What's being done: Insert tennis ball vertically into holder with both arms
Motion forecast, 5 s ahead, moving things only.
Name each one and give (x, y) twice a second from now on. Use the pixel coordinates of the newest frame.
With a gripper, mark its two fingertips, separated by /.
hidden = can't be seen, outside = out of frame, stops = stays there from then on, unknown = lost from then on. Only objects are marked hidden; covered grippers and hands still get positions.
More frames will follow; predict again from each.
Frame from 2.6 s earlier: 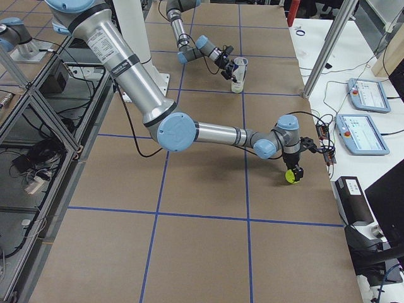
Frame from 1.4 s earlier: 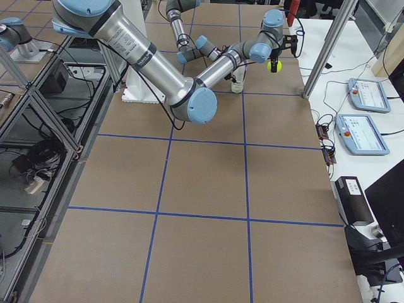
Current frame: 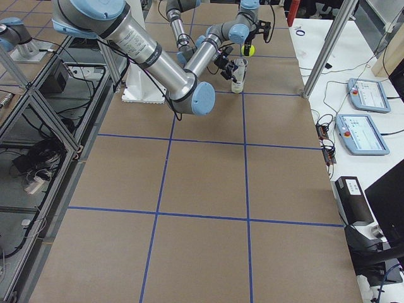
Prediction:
yellow tennis ball: (248, 51) (245, 51) (242, 54) (240, 68) (239, 75) stops
robot's left gripper: (242, 75)/(236, 82) (242, 75)/(236, 82) (242, 75)/(236, 82) (241, 75)/(236, 82) (241, 74)/(235, 82) (241, 73)/(234, 81) (234, 70)/(227, 78) (221, 63)/(213, 69) (225, 47)/(218, 54) (235, 24)/(230, 30) (239, 6)/(235, 12)
robot's right gripper: (249, 46)/(247, 56) (245, 47)/(243, 56) (243, 49)/(241, 58) (243, 47)/(240, 60) (242, 46)/(239, 59) (242, 45)/(240, 58) (247, 41)/(244, 55) (255, 41)/(252, 55) (256, 62)/(256, 77) (258, 88)/(260, 104) (259, 125)/(263, 142)

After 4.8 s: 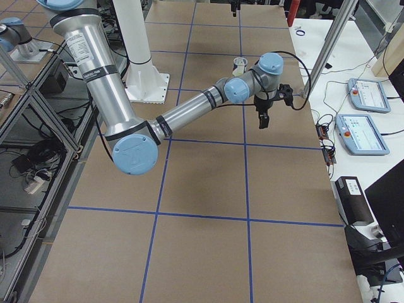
robot's left gripper: (238, 11)/(234, 17) (239, 2)/(235, 7) outside/(235, 4) outside/(235, 2) outside/(231, 2) outside/(231, 2) outside/(231, 2) outside/(229, 3) outside/(229, 3) outside/(230, 2) outside
robot's right gripper: (258, 111)/(261, 127) (259, 141)/(263, 159) (247, 178)/(249, 198) (233, 196)/(232, 218) (232, 193)/(228, 216) (229, 182)/(227, 204) (220, 186)/(219, 208) (217, 188)/(216, 211) stops

